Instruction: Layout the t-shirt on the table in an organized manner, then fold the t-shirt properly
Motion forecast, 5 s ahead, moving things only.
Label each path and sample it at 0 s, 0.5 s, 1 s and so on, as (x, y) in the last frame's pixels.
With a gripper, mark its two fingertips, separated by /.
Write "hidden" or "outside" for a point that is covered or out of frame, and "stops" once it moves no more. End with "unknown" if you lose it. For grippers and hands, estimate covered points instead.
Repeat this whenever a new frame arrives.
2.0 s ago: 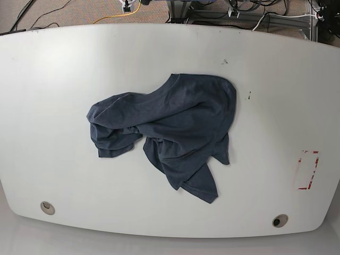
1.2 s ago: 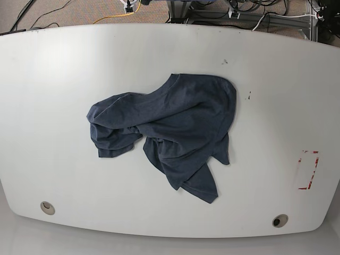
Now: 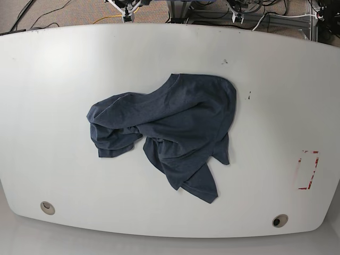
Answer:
robot's left gripper: (234, 7)/(232, 7) (233, 9)/(232, 9) (234, 5)/(232, 5) (240, 3)/(238, 3) outside outside outside outside (260, 4)/(258, 4) (267, 18)/(265, 18) (268, 35)/(265, 35)
robot's right gripper: (140, 5)/(131, 5) (141, 4)/(133, 5) (141, 5)/(133, 5) outside (144, 1)/(135, 1) outside outside outside outside/(110, 1) (121, 11)/(110, 13) (121, 40)/(109, 42)

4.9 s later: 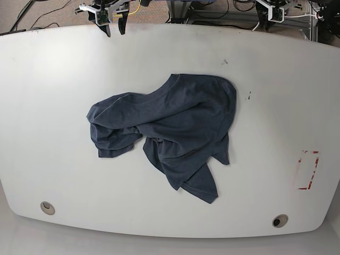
robot's left gripper: (267, 32)/(265, 32) (271, 54)/(268, 54) (280, 85)/(264, 83) (273, 97)/(257, 94) (278, 98)/(262, 95) (282, 99)/(266, 96) (300, 109)/(284, 108) (317, 117)/(301, 117) (318, 114)/(303, 115) (318, 114)/(303, 115) (318, 112)/(302, 112)
robot's right gripper: (121, 33)/(109, 35) (120, 63)/(108, 64) (118, 89)/(106, 90) (124, 103)/(111, 102) (129, 108)/(111, 105) (155, 90)/(139, 88) (170, 84)/(155, 83) (173, 80)/(159, 79) (183, 80)/(168, 81) (188, 80)/(174, 84) (185, 82)/(179, 83)

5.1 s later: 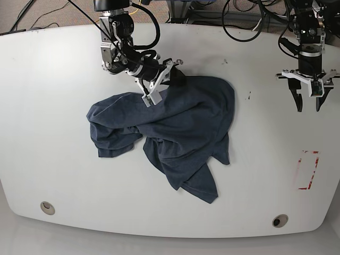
dark blue t-shirt: (172, 127) (167, 124) (155, 113) (143, 100) (138, 94) stops
robot's left gripper: (318, 112)/(302, 113) (318, 112)/(303, 113) (314, 113)/(299, 113) (293, 110)/(278, 109) (257, 118)/(242, 113) (267, 127)/(242, 123) (259, 123)/(236, 121) (251, 123)/(230, 123) (245, 129)/(229, 129) (237, 128)/(230, 128) (232, 127)/(232, 127)
robot's right gripper: (183, 82)/(180, 83) (173, 73)/(172, 73) (132, 53)/(131, 54) (97, 50)/(96, 50) (96, 55)/(94, 56) (97, 59)/(95, 59) (99, 60)/(98, 60) (99, 60)/(98, 60) (100, 60)/(98, 60) stops

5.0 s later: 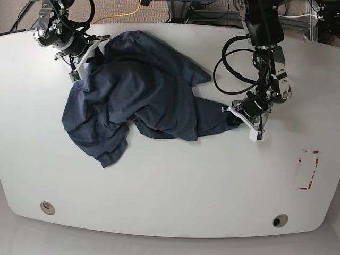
dark blue t-shirt: (138, 95) (146, 106) (162, 135) (172, 160) (159, 210) (178, 235) (185, 204) (180, 164) (172, 121) (175, 118) (178, 116)
robot's left gripper: (232, 127)/(232, 127) (244, 146)/(243, 146) (273, 185)/(272, 185) (287, 232)/(286, 232) outside outside outside (301, 187)/(300, 187) (292, 118)/(291, 118) (297, 106)/(296, 106) (307, 104)/(307, 104)
robot's right gripper: (101, 62)/(100, 62) (95, 81)/(93, 82) (71, 119)/(70, 119) (50, 170)/(49, 170) (25, 217)/(24, 217) (5, 254)/(3, 254) (22, 205)/(20, 206) (49, 139)/(48, 140) (67, 86)/(66, 87) (74, 77)/(73, 78) (76, 82)/(74, 83)

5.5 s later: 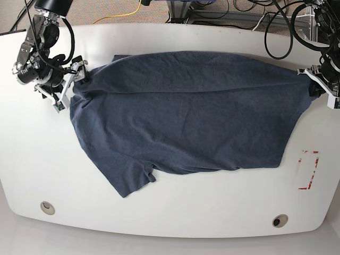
robot's left gripper: (313, 100)/(312, 100) (313, 100)/(312, 100) (313, 101)/(312, 101) (308, 104)/(308, 104) (306, 104)/(305, 104) (306, 104)/(305, 104) (306, 104)/(306, 104) (306, 104)/(306, 104) (306, 104)/(306, 104) (301, 104)/(300, 104) (297, 104)/(297, 104)
robot's right gripper: (88, 81)/(69, 89) (88, 91)/(62, 99) (93, 88)/(68, 97) (95, 63)/(71, 72) (115, 47)/(92, 58) (127, 52)/(107, 60) (122, 62)/(110, 67) (123, 98)/(120, 99) (137, 119)/(130, 124) (132, 71)/(108, 89) (105, 61)/(80, 74)

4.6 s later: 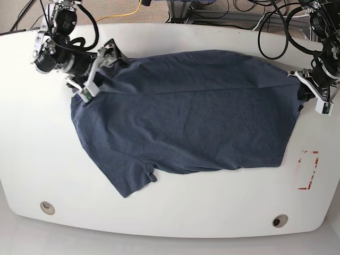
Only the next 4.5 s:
dark blue t-shirt: (180, 113) (180, 113) (180, 112) (182, 113) (192, 117) (201, 121) (198, 123) stops
robot's left gripper: (301, 104)/(300, 104) (297, 104)/(296, 104) (297, 104)/(296, 104) (297, 104)/(297, 104) (297, 104)/(296, 104) (297, 105)/(297, 105) (297, 104)/(296, 104) (297, 105)/(296, 104) (293, 104)/(292, 104) (293, 104)/(292, 104)
robot's right gripper: (127, 67)/(103, 84) (103, 63)/(78, 76) (111, 59)/(88, 70) (101, 64)/(99, 64) (100, 98)/(99, 99) (125, 142)/(123, 144) (136, 127)/(112, 138) (127, 102)/(103, 112) (131, 107)/(109, 114) (139, 104)/(124, 109)

